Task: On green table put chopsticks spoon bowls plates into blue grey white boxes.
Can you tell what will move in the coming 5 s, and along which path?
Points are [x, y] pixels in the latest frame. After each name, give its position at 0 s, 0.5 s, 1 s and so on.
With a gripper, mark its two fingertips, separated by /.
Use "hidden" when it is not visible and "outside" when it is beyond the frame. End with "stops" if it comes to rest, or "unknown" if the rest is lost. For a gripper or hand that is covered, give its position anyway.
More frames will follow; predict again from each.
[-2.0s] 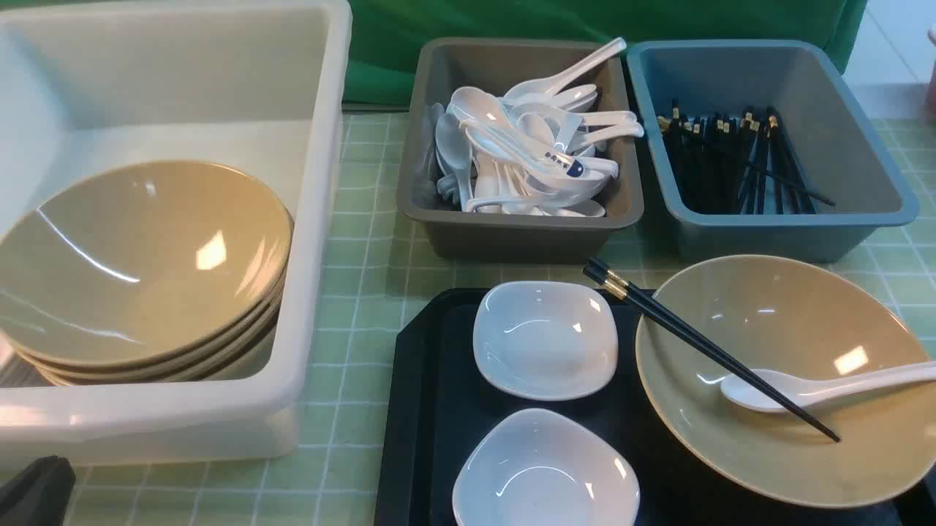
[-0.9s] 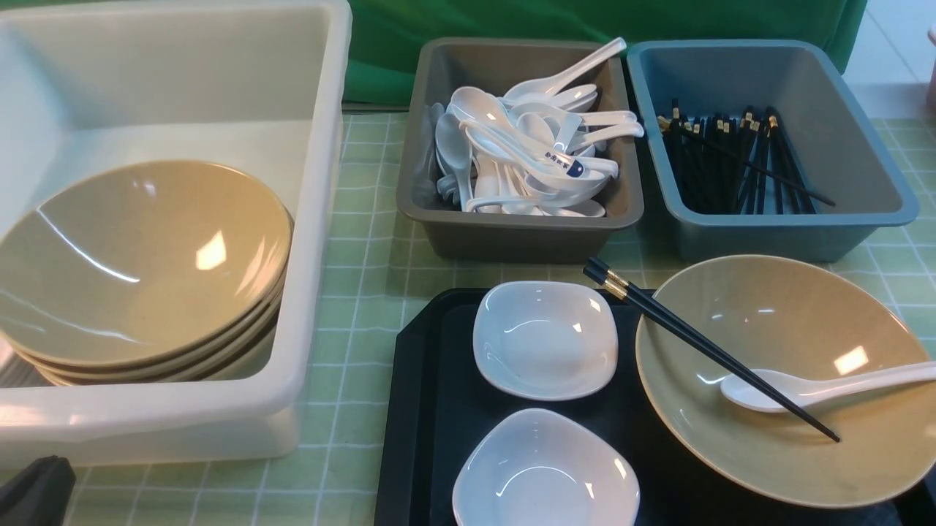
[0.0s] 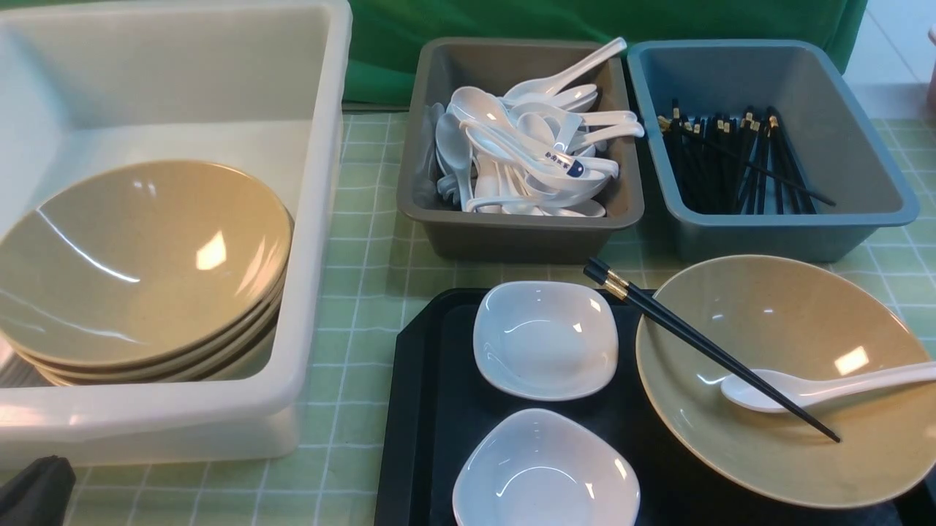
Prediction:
black chopsticks with gold bands: [711, 349] [711, 349] [711, 349] [711, 349] [711, 349] [711, 349] [711, 349] [711, 349] [711, 349] [714, 347] [714, 308]
robot's left gripper: [54, 473]/[54, 473] [54, 473]/[54, 473] [34, 437]/[34, 437] outside outside [237, 277]/[237, 277] [334, 253]/[334, 253] [338, 286]/[338, 286] stops
robot's right gripper: outside outside outside outside outside [758, 303]/[782, 283] [671, 257]/[686, 239] [717, 319]/[730, 288] [694, 349]/[708, 316] [698, 342]/[702, 333] [695, 266]/[700, 259]

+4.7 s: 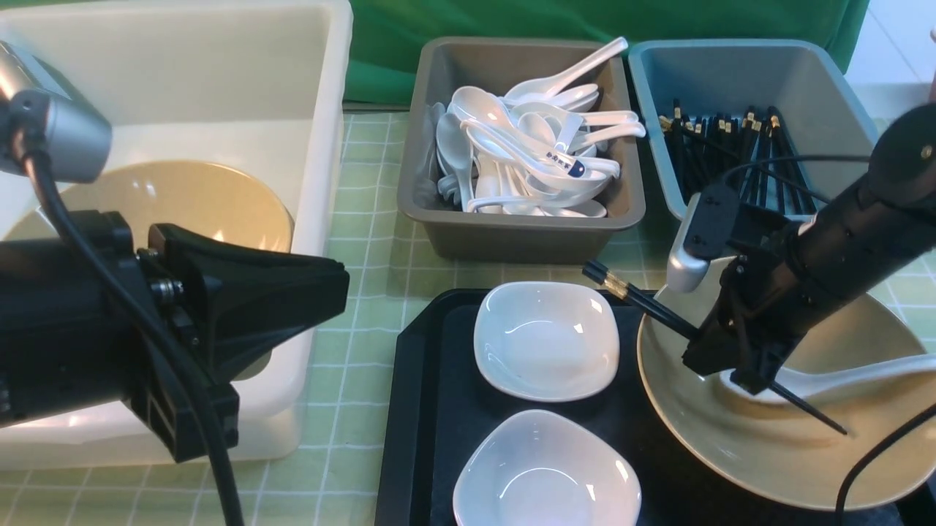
black chopsticks with gold bands: [714, 348] [715, 282] [716, 216] [715, 164] stops
white soup spoon: [819, 381] [819, 381] [819, 381] [819, 381] [819, 381] [819, 381] [820, 381] [820, 367] [756, 262] [571, 73] [548, 82]
robot's left gripper: [338, 285]/[338, 285] [333, 272]/[333, 272] [332, 268]/[332, 268] [341, 291]/[341, 291] [339, 275]/[339, 275] [334, 265]/[334, 265] [325, 274]/[325, 274] [324, 276]/[324, 276] [311, 245]/[311, 245] [288, 196]/[288, 196] [301, 224]/[301, 224]
robot's right gripper: [696, 341]/[699, 332] [740, 126]/[748, 121] [789, 46]/[799, 48] [767, 64]/[803, 70] [794, 169]/[800, 122] [810, 330]/[798, 283] [813, 393]/[799, 352] [824, 388]/[818, 368] [750, 275]/[750, 255] [575, 56]/[594, 48] [558, 55]/[596, 38]

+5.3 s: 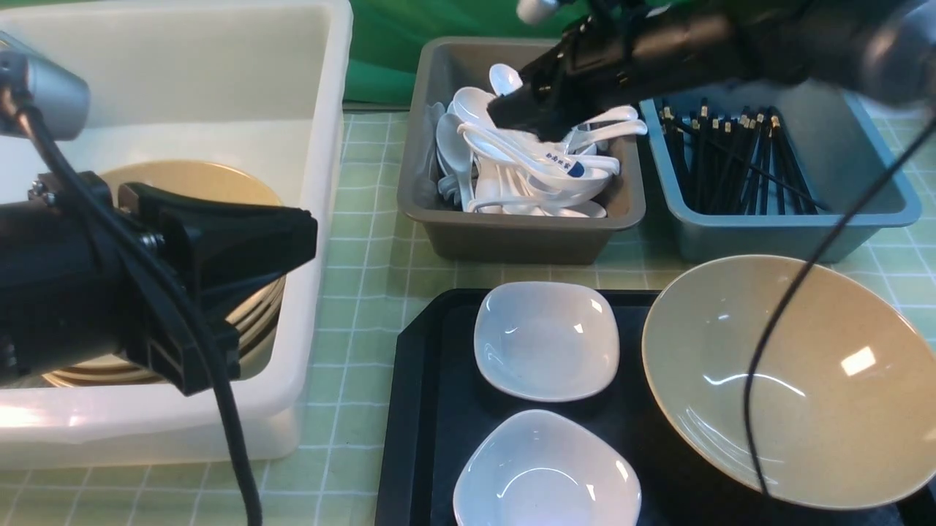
large tan bowl: [794, 380] [794, 380] [794, 380] [794, 380] [794, 380] [783, 375] [649, 253] [277, 166] [132, 170] [137, 233] [126, 251]
robot's left gripper: [308, 232]/[308, 232] [358, 242]/[358, 242] [475, 281]/[476, 282] [562, 314]/[600, 323] [633, 343]/[682, 350] [682, 356]/[684, 356] [561, 179]/[562, 179] [132, 166]/[134, 165] [1, 254]/[3, 252] [21, 301]/[23, 299] outside/[29, 271]
robot's right gripper: [514, 93]/[544, 64] [672, 108]/[703, 71] [766, 263]/[808, 220] [879, 263]/[884, 256] [907, 255]/[910, 252] [903, 280]/[906, 276] [800, 174]/[802, 168] [665, 127]/[667, 119] [599, 127]/[604, 119] [596, 138]/[602, 128] [592, 169]/[598, 157]

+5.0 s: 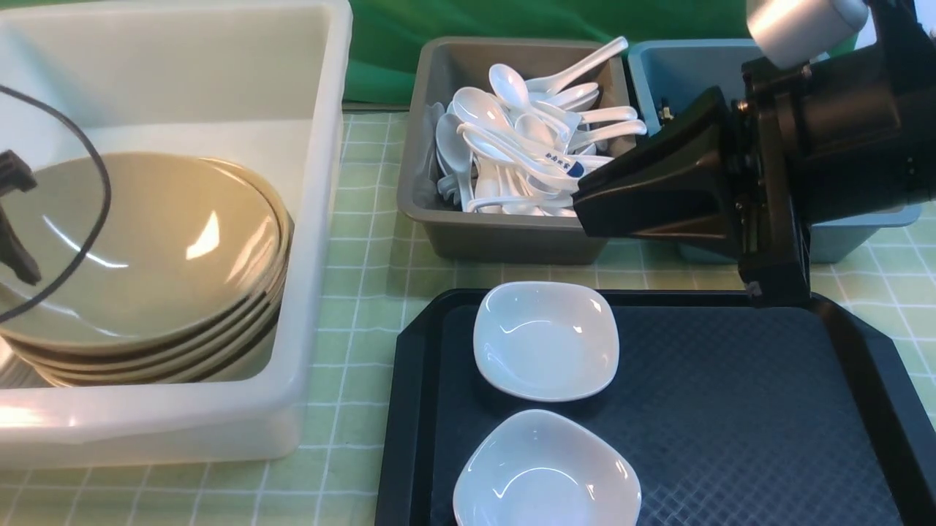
small white dish: [546, 340] [546, 340] [546, 340] [544, 340] [538, 338] [430, 161] [81, 140] hidden hidden hidden hidden
robot's left gripper: outside/[29, 271] outside/[51, 217] [411, 245]/[469, 248] [472, 325]/[516, 328] [490, 324]/[495, 325] [404, 152]/[406, 152] outside outside outside outside outside
robot's right gripper: [592, 169]/[598, 157] [597, 180]/[604, 166] [681, 164]/[691, 144] [711, 180]/[722, 156] [711, 193]/[723, 166] [687, 147]/[698, 118] [440, 95]/[445, 60] [444, 125]/[445, 121] [434, 147]/[435, 142] [427, 163]/[428, 159] [425, 167]/[426, 163]

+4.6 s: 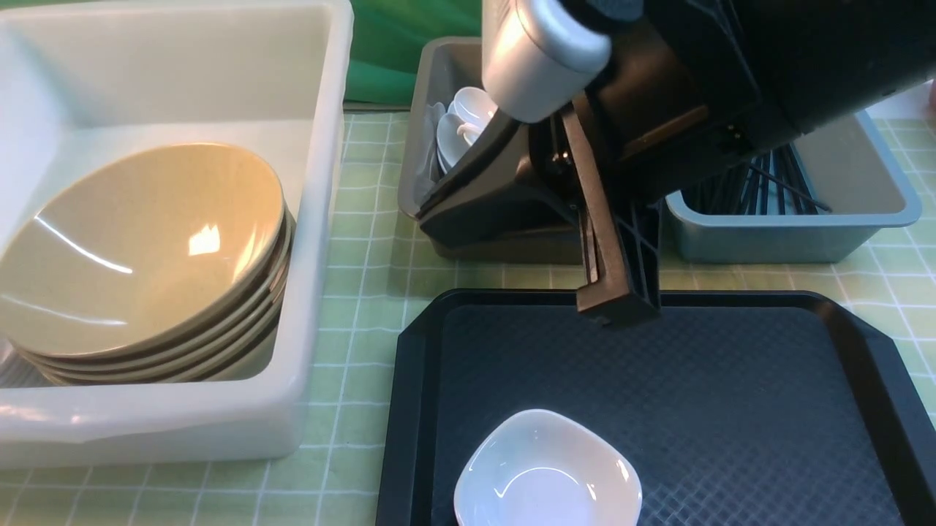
small white dish: [546, 481] [546, 481] [546, 481] [546, 481] [546, 481] [546, 481] [560, 478] [578, 383] [256, 269] hidden hidden
robot's left gripper: outside outside outside outside [388, 311]/[445, 324] [471, 413]/[518, 432] [508, 464]/[510, 464] [515, 358]/[517, 358] [87, 254]/[90, 253] outside outside
robot's right gripper: [426, 166]/[427, 162] [425, 168]/[426, 163] [428, 183]/[430, 176] [533, 96]/[536, 89] [715, 196]/[718, 189] [829, 188]/[832, 178] [826, 200]/[831, 188] [828, 313]/[831, 299] [620, 296]/[624, 282] [414, 345]/[418, 327] [406, 327]/[410, 306]

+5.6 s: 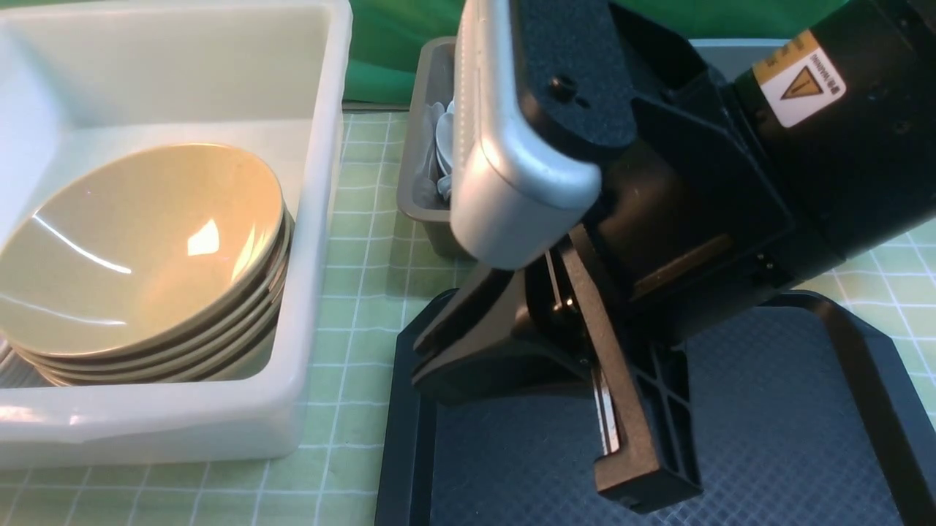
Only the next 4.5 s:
robot's left gripper: outside outside outside outside outside outside outside outside [68, 475]/[68, 475] [68, 475]/[68, 475]
robot's right gripper: [403, 322]/[408, 299] [397, 310]/[403, 285] [396, 307]/[403, 279] [642, 122]/[653, 98] outside outside outside outside stops

